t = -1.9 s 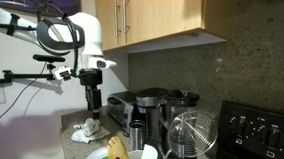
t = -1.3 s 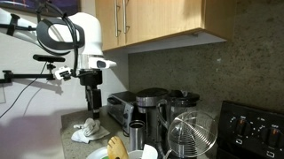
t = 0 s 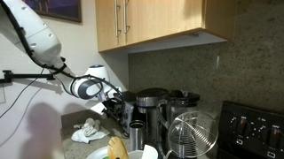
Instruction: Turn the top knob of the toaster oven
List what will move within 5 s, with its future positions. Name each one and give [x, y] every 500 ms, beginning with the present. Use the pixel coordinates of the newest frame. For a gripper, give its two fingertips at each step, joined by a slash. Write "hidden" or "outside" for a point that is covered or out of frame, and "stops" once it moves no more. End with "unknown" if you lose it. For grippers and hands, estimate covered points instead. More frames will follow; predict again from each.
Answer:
gripper: [119, 122]/[110, 118] [125, 116]/[115, 113] [127, 113]/[118, 111] [126, 115]/[118, 113] [127, 117]/[118, 115] [127, 117]/[120, 116] [127, 118]/[123, 117] [126, 118]/[124, 117] stops

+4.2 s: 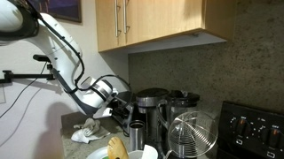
gripper: [126, 118]/[124, 118] [124, 119]/[124, 119] [124, 119]/[124, 119] [124, 119]/[124, 119] [124, 119]/[124, 119] [124, 119]/[124, 119] [124, 118]/[124, 118] [122, 115]/[122, 115] [124, 114]/[120, 111] [121, 112]/[114, 108] [118, 112]/[110, 108]

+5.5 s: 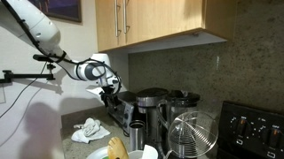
gripper: [116, 111]/[108, 107] [109, 105]/[101, 100] [103, 102]/[94, 97] stops

